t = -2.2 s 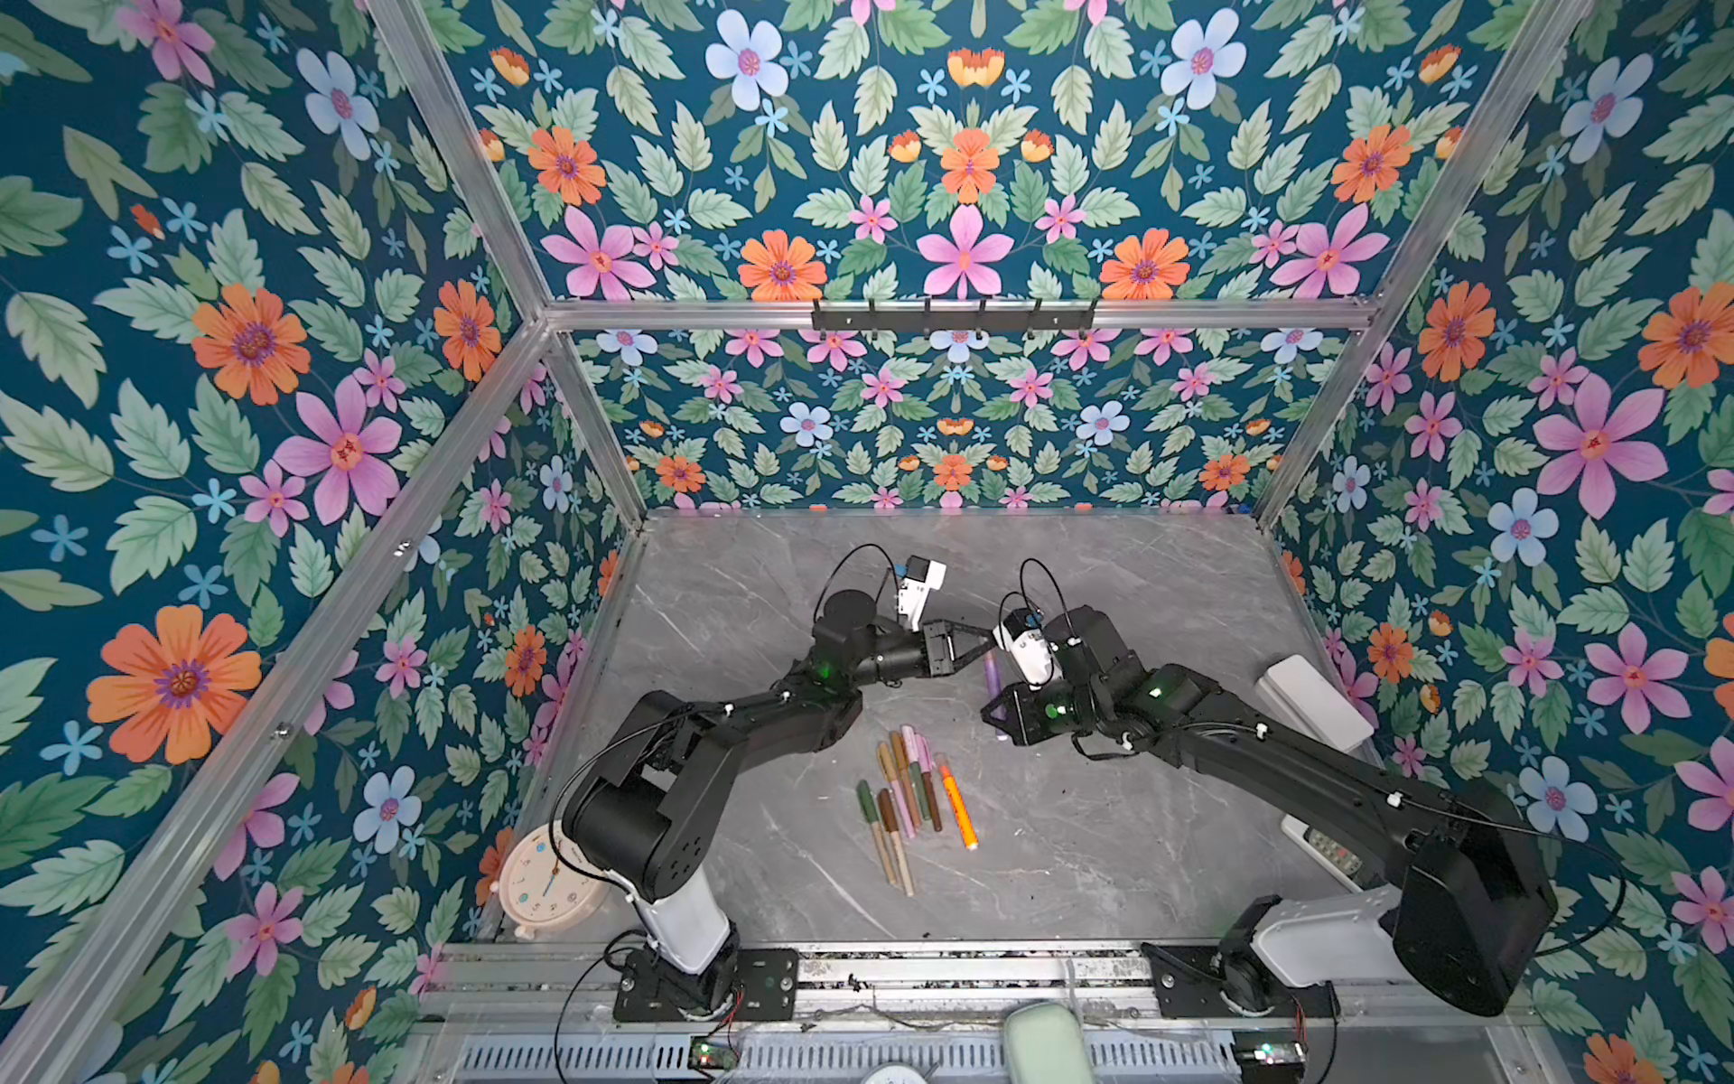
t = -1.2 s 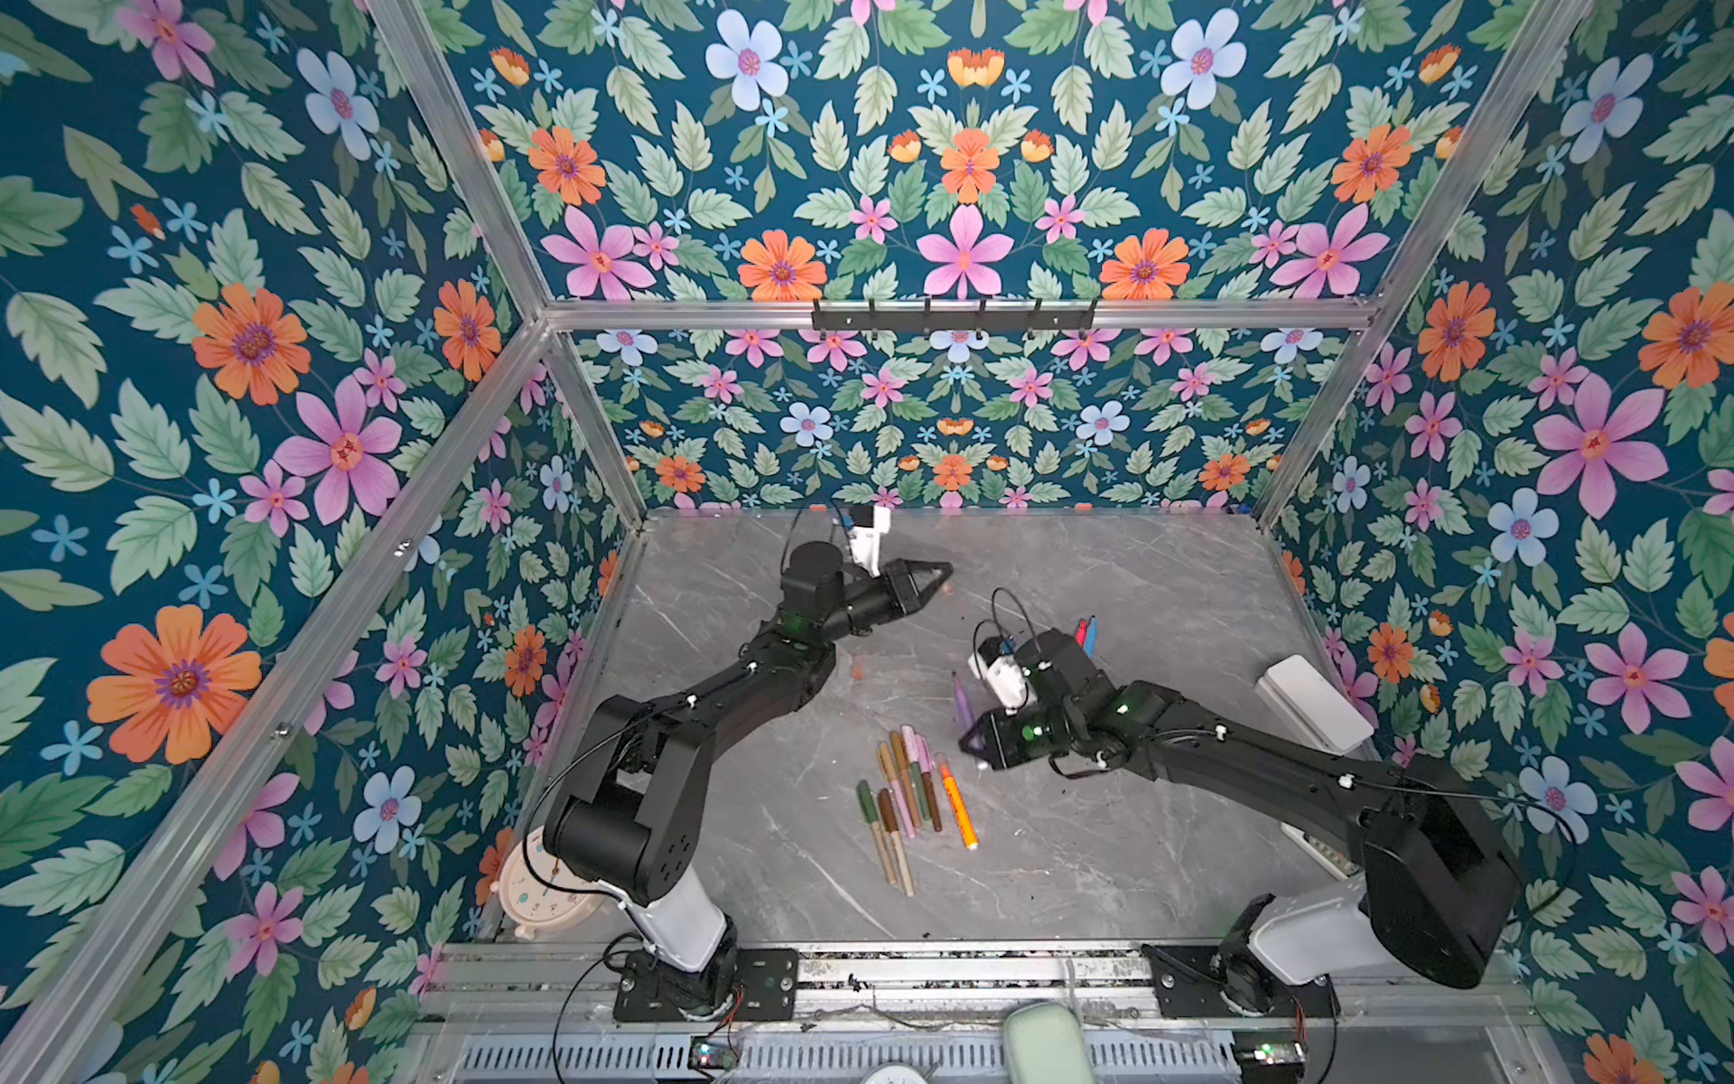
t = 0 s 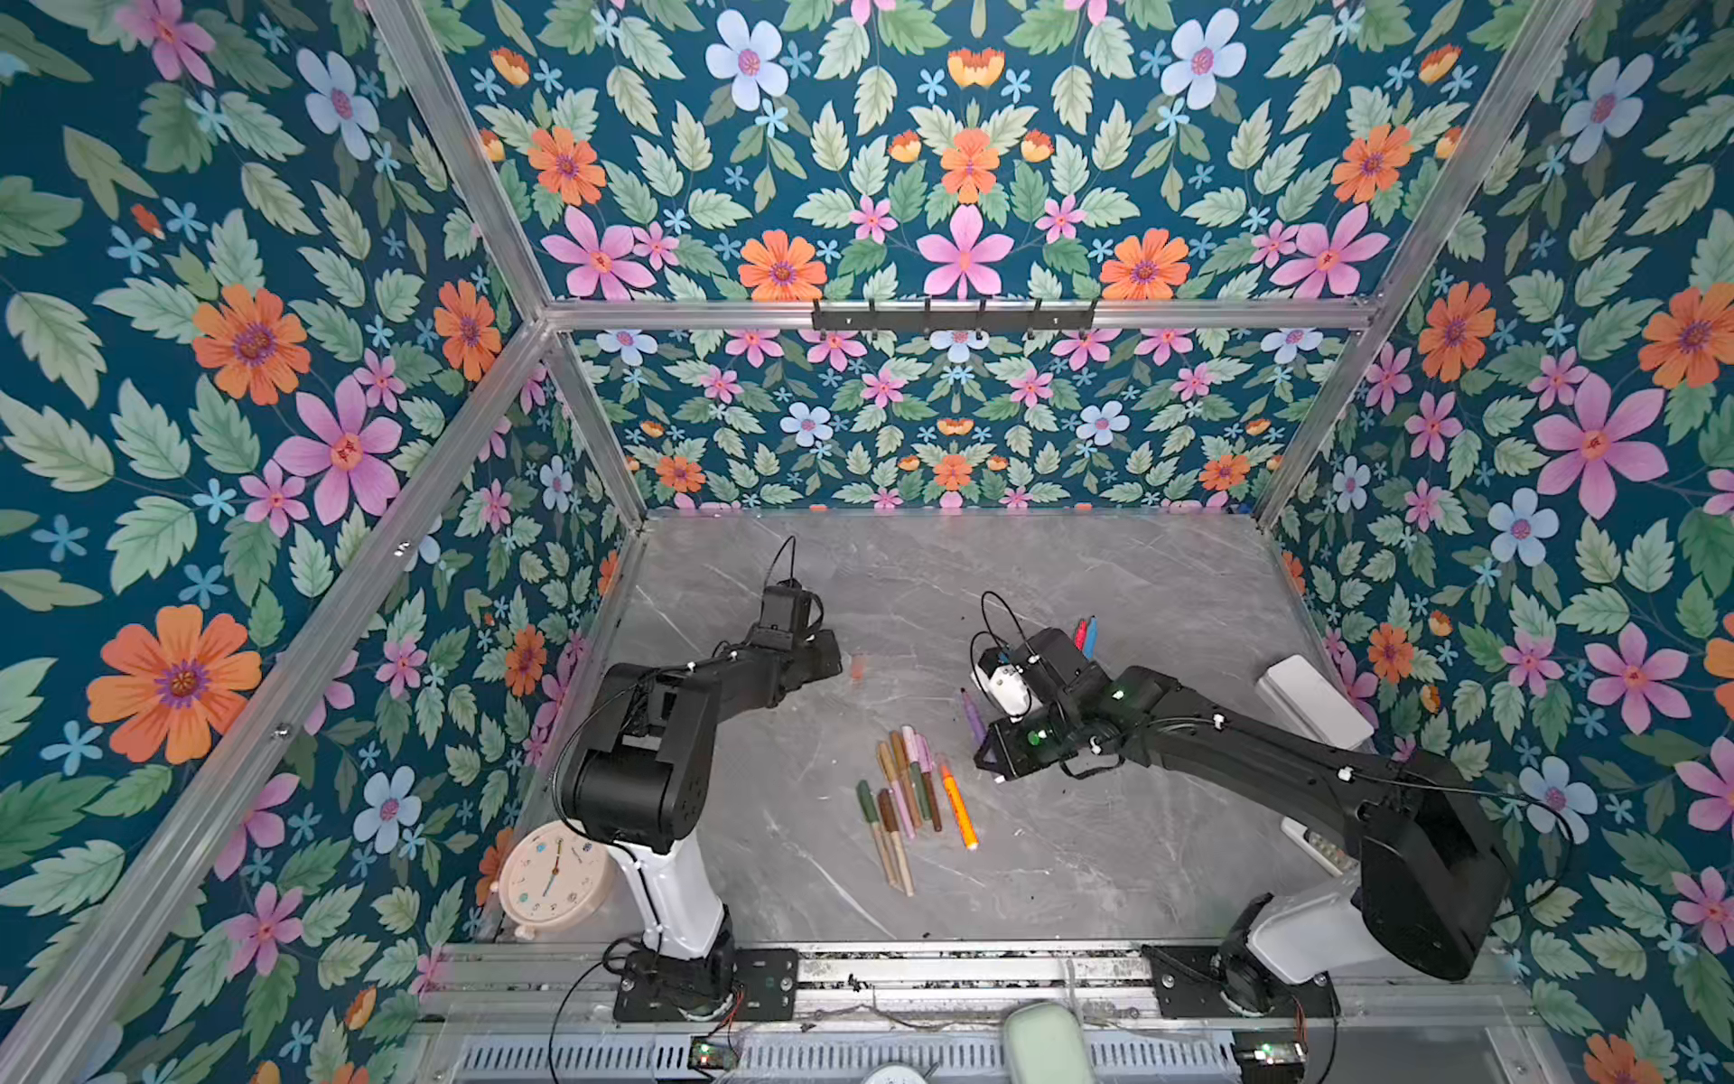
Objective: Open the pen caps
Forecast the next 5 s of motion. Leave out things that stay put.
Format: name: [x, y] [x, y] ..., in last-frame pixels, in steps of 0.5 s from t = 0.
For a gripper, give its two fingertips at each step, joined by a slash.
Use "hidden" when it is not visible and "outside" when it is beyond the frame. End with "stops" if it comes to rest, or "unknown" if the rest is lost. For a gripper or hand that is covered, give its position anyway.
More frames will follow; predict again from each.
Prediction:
purple marker: [978, 734] [981, 734] [981, 734] [984, 734] [1084, 691] [1121, 658] [1107, 652] [1097, 656] [1097, 656] hidden [1097, 656]
robot's right gripper: [977, 762]/[984, 759] [983, 762]/[990, 759] [985, 764]/[992, 762] [987, 765]/[994, 762] [1103, 706]/[1110, 709] [1105, 666]/[1111, 670] [1098, 669]/[1103, 673] [1091, 667]/[1105, 678] [1082, 644]/[1100, 657] [1053, 681]/[1076, 687] [979, 800]/[1003, 789]

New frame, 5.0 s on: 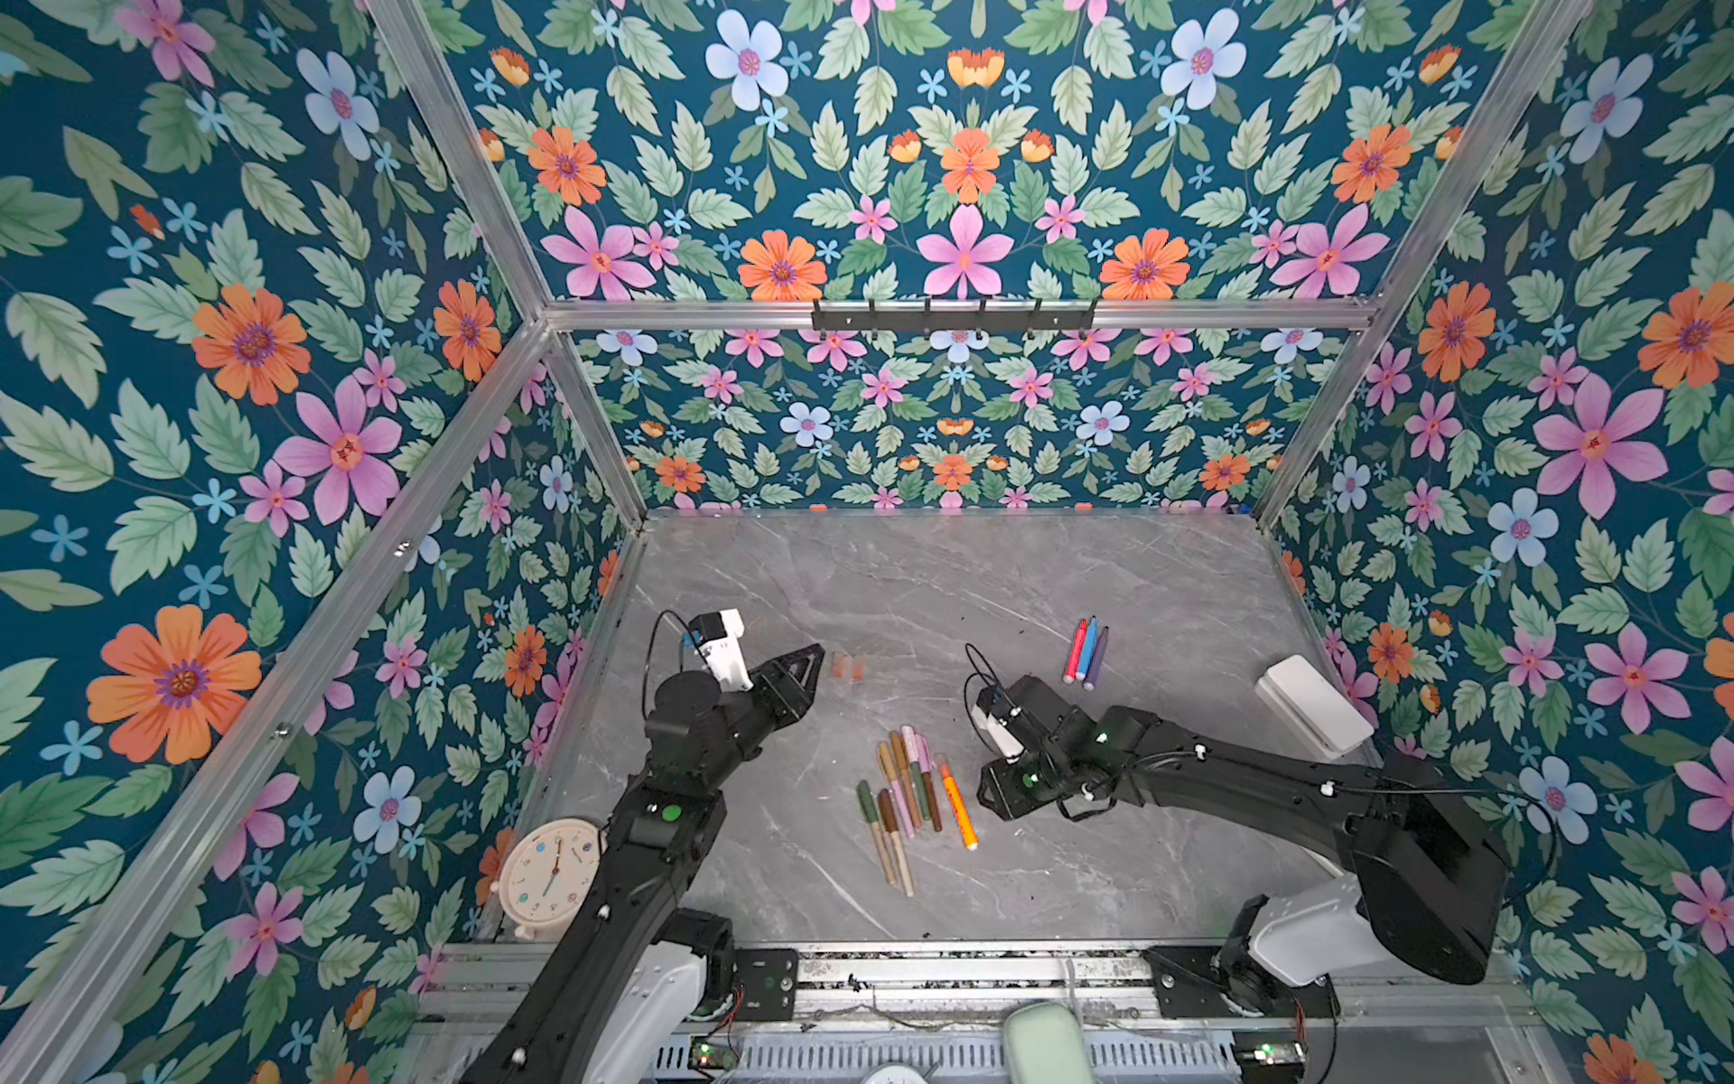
orange marker: [956, 805] [956, 805] [956, 805] [956, 805] [956, 805] [958, 804] [966, 798] [970, 788] [955, 755] [943, 729] [946, 727]
translucent orange cap: [943, 764] [943, 764] [943, 764] [943, 764] [943, 764] hidden hidden hidden hidden [927, 685] [930, 684]
robot's left gripper: [808, 657]/[821, 650] [791, 676]/[800, 665] [806, 675]/[814, 663] [817, 639]/[830, 630] [817, 631]/[834, 623] [822, 596]/[840, 589] [836, 621]/[853, 613] [835, 625]/[853, 618] [872, 667]/[883, 656] [910, 669]/[916, 658] [924, 679]/[929, 668]
robot's right gripper: [979, 800]/[1003, 789] [999, 809]/[1022, 796] [985, 774]/[1007, 763] [971, 795]/[993, 786] [946, 809]/[974, 796] [953, 823]/[982, 810] [960, 823]/[981, 812] [994, 798]/[998, 797] [961, 743]/[966, 743] [942, 746]/[947, 746] [943, 746]/[948, 746]

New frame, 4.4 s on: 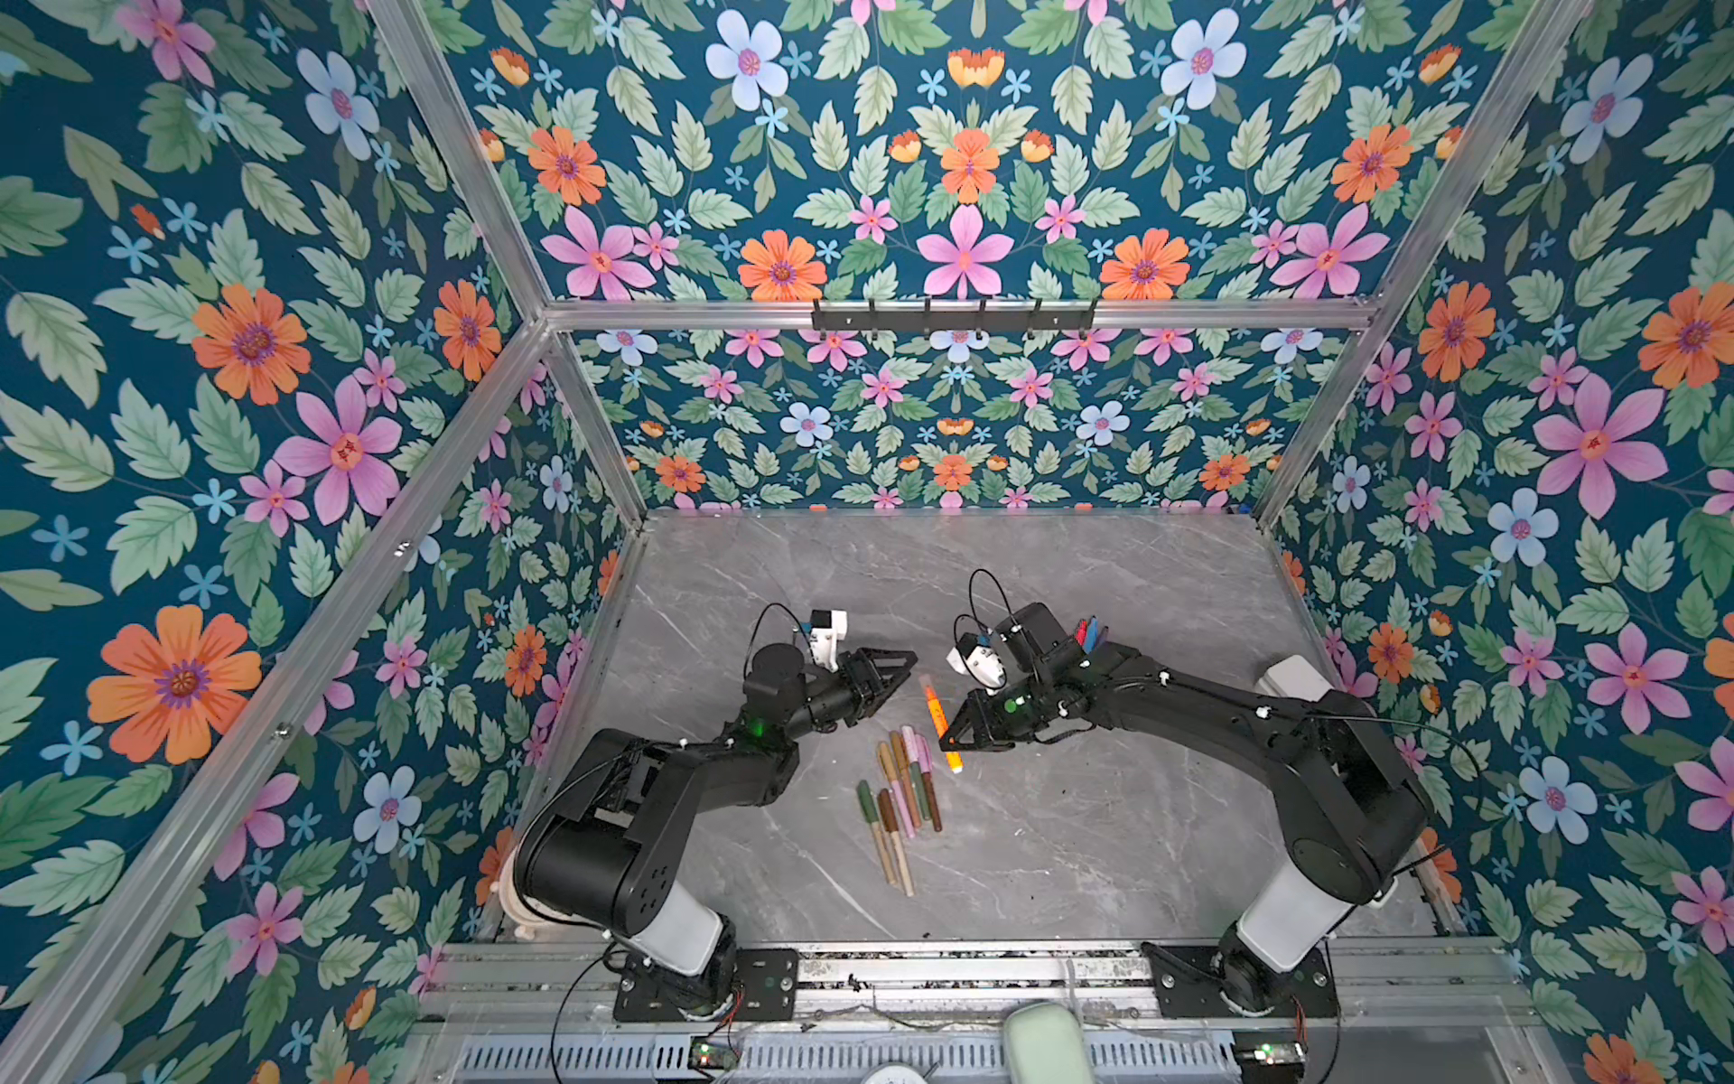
orange marker: [943, 729] [946, 727] [948, 726] [950, 726] [953, 724] [954, 721] [944, 702] [919, 671] [914, 694] [924, 753] [954, 743]
translucent orange cap: [927, 686] [930, 684] [932, 683] [934, 682] [938, 681] [939, 676] [928, 656] [903, 627] [877, 610] [843, 539] [813, 653]
robot's left gripper: [907, 669]/[914, 657] [919, 676]/[925, 664] [934, 680]/[937, 674] [941, 676]/[943, 671] [942, 677]/[943, 677] [943, 674]/[945, 672] [932, 646]/[934, 644] [901, 617]/[903, 614] [888, 609]/[890, 606] [845, 540]/[848, 537] [805, 649]/[810, 646]
robot's right gripper: [943, 744]/[947, 744] [942, 748]/[947, 748] [946, 741]/[950, 740] [948, 737]/[953, 736] [949, 738]/[954, 738] [943, 743]/[956, 741] [933, 725]/[940, 724] [912, 699]/[918, 697] [903, 693]/[909, 691] [923, 776]/[929, 774] [948, 766]/[955, 764]

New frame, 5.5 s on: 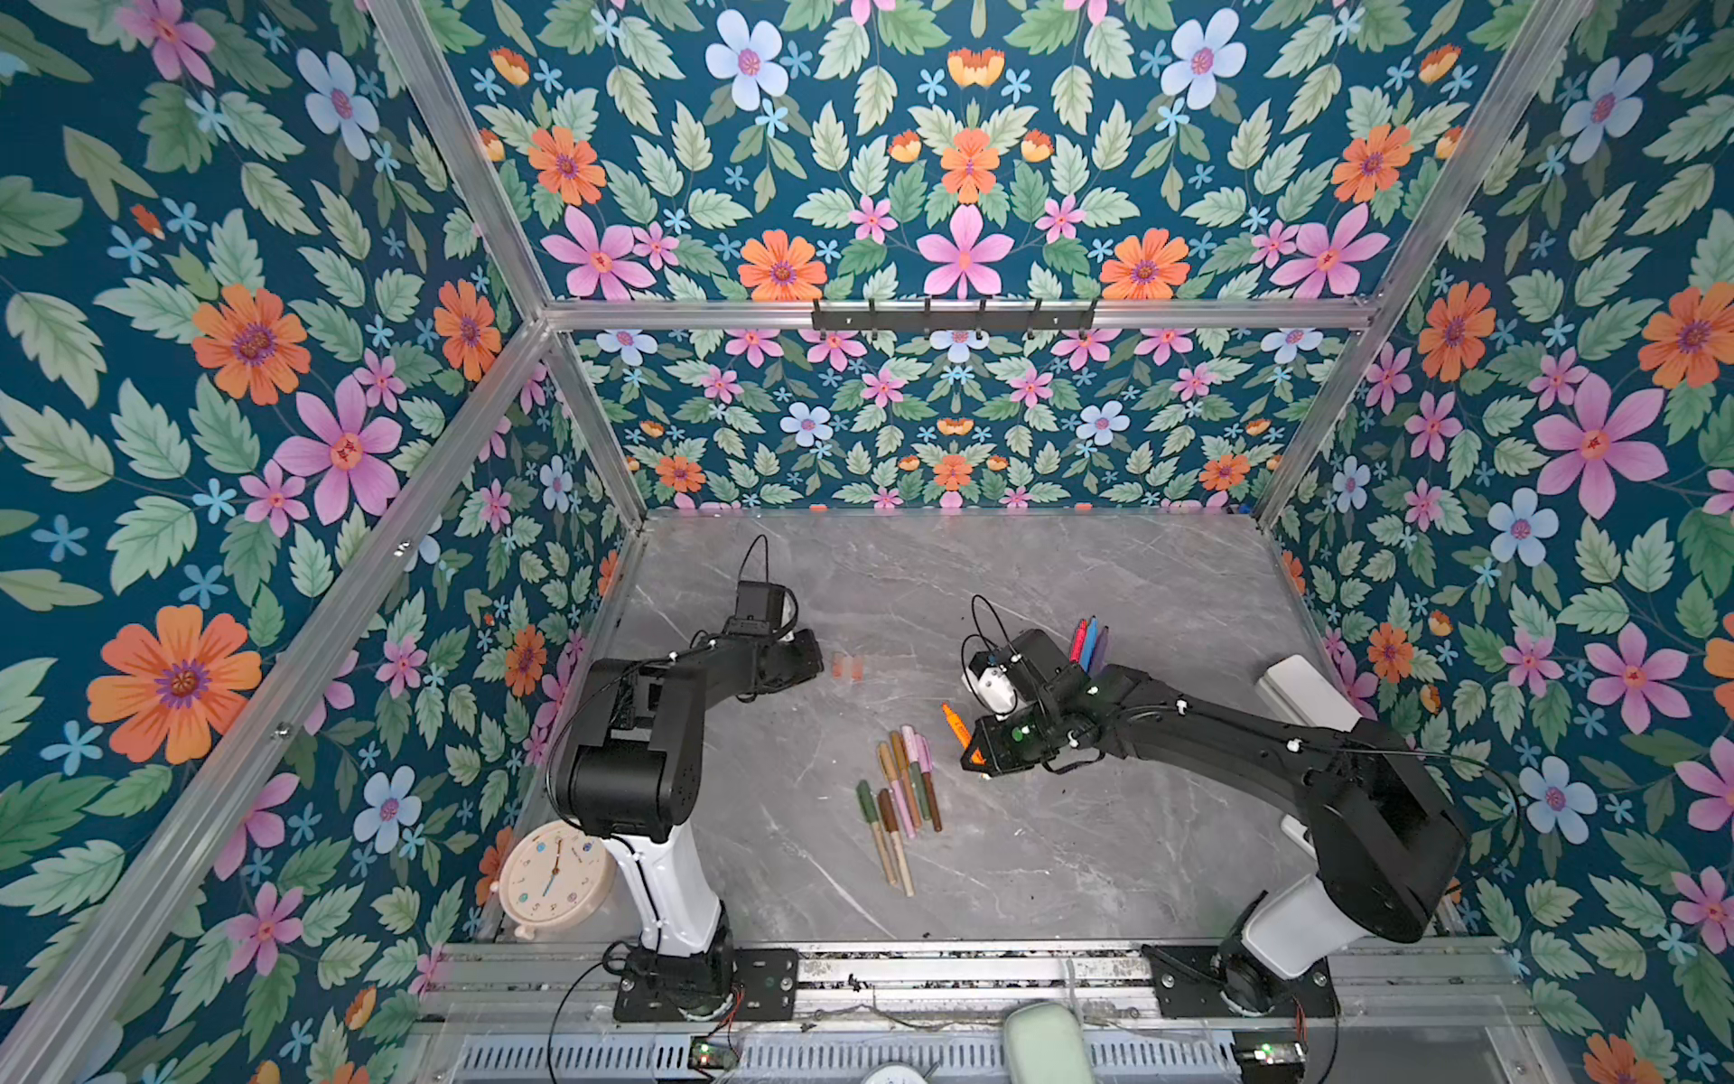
orange marker: [967, 740] [967, 740] [969, 737] [971, 733] [992, 723] [1108, 667] stops
robot's right gripper: [963, 764]/[971, 763] [963, 763]/[970, 762] [965, 762]/[972, 761] [967, 759]/[975, 758] [975, 749]/[982, 748] [1104, 679]/[1111, 684] [1103, 676]/[1110, 680] [1086, 663]/[1118, 682] [1081, 674]/[1112, 693] [1075, 662]/[1105, 681] [1083, 663]/[1115, 680]

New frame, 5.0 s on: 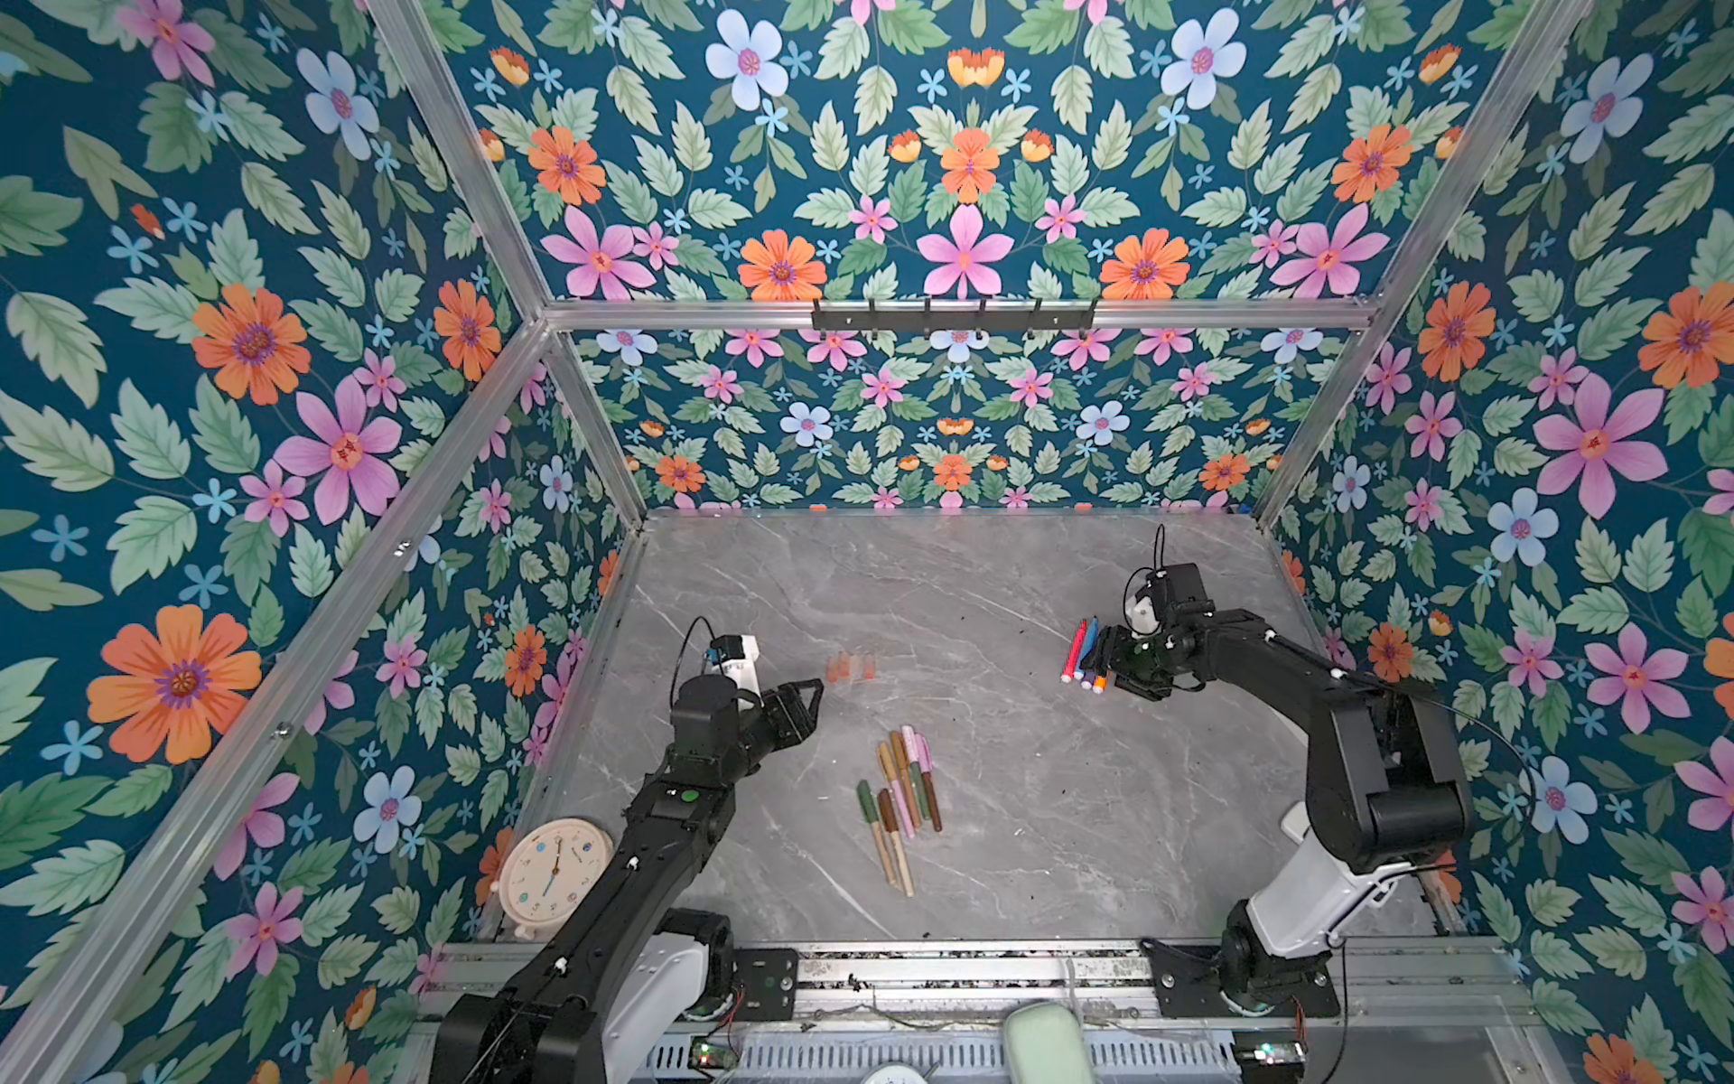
brown pen: [929, 786] [929, 786] [929, 786] [929, 786] [929, 786] [927, 786] [927, 786] [936, 783] [944, 781] [964, 764] [986, 745]
robot's left gripper: [795, 695]/[822, 686] [751, 705]/[803, 692] [738, 703]/[793, 693] [734, 704]/[790, 693] [737, 705]/[793, 694] [738, 706]/[794, 694] [739, 706]/[794, 694] [740, 708]/[796, 696] [742, 708]/[797, 696] [743, 708]/[798, 697] [765, 708]/[810, 702]
robot's right gripper: [1080, 665]/[1113, 681] [946, 772]/[978, 763] [934, 798]/[959, 789] [937, 803]/[958, 795] [938, 804]/[958, 796] [933, 805]/[953, 798] [928, 806]/[948, 798] [925, 805]/[945, 797] [939, 805]/[957, 798] [951, 802]/[967, 796] [985, 783]/[991, 781]

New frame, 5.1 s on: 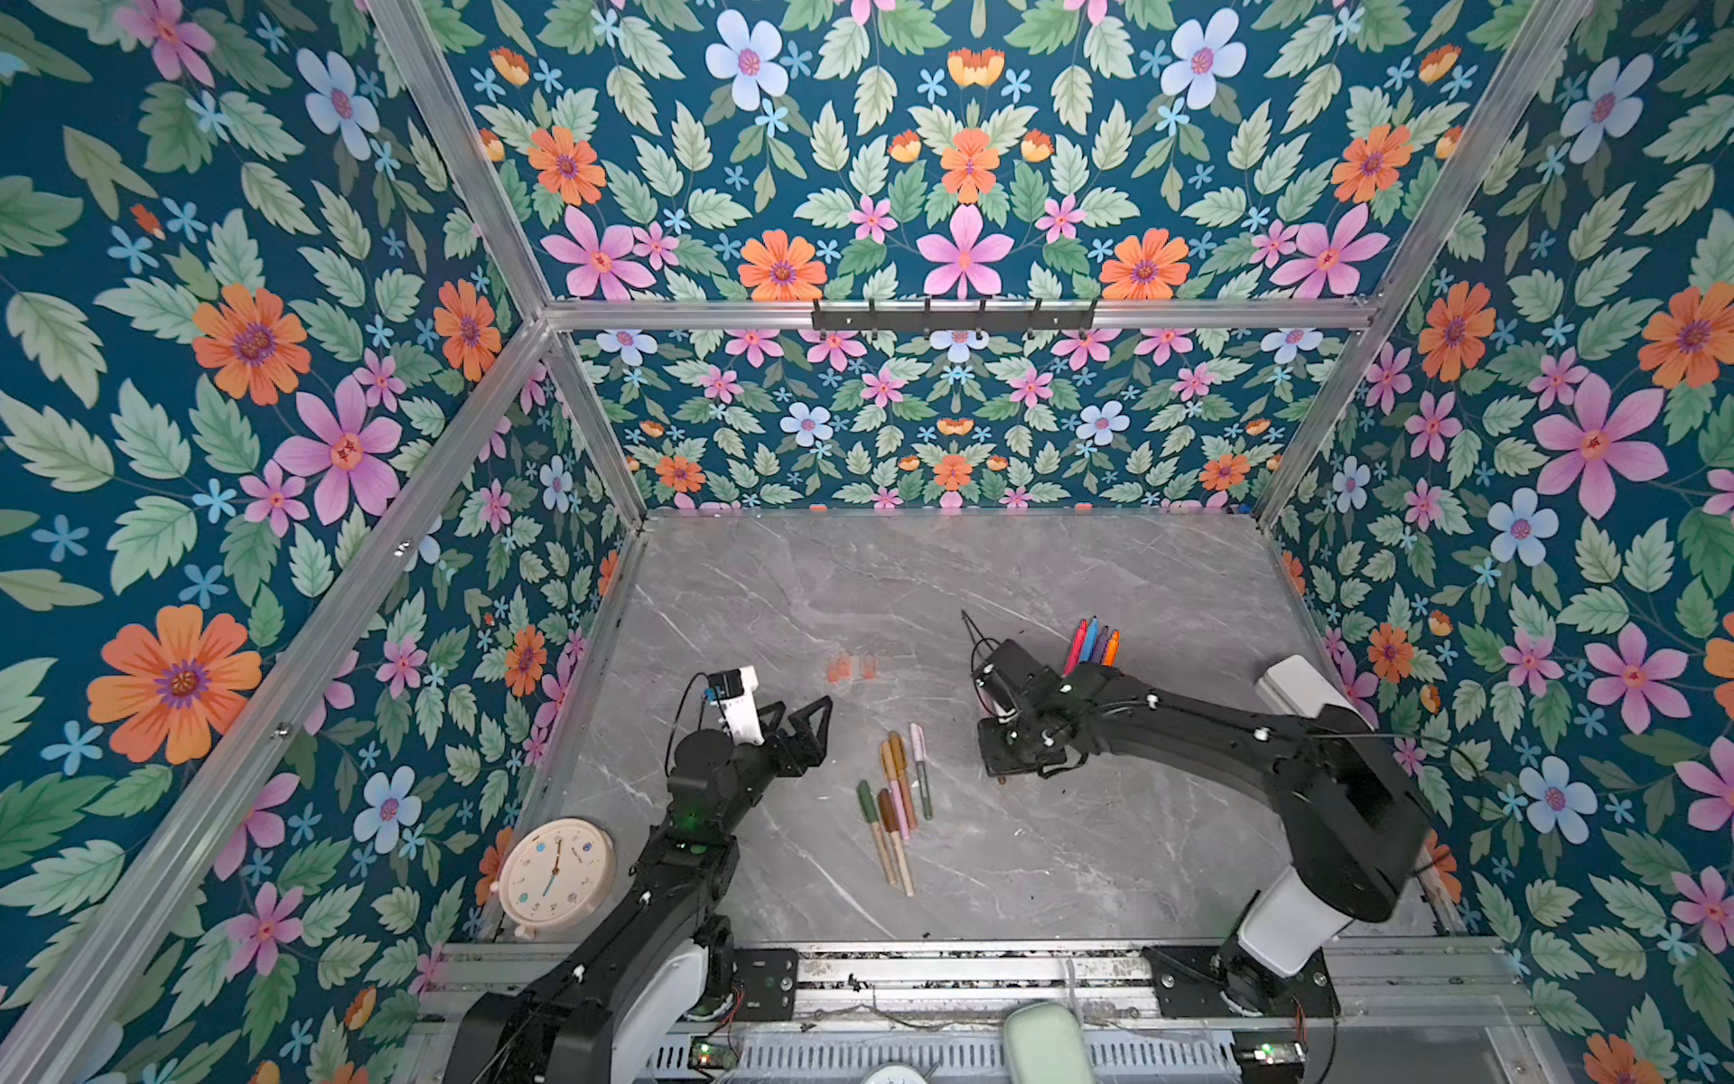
brown pen: [992, 740] [942, 732] [940, 735] [941, 737] [943, 737] [947, 735] [951, 746] [952, 761] [956, 759] stops
pink pen cap: hidden [931, 700] [927, 705] [927, 707] [930, 707] [936, 705] [918, 677] [883, 626] hidden hidden hidden
robot's left gripper: [786, 704]/[828, 701] [882, 703]/[903, 695] [918, 696]/[930, 689] [924, 696]/[933, 690] [933, 695]/[935, 694] [937, 693]/[938, 691] [935, 683]/[937, 682] [874, 605]/[876, 604] [814, 667]/[818, 665] [806, 677]/[810, 676] [813, 675]/[827, 670]
robot's right gripper: [993, 761]/[999, 760] [943, 757]/[947, 757] [941, 760]/[945, 759] [940, 762]/[944, 761] [943, 762]/[947, 760] [941, 763]/[952, 761] [939, 761]/[944, 760] [943, 789]/[948, 787] [949, 785]/[954, 783] stops

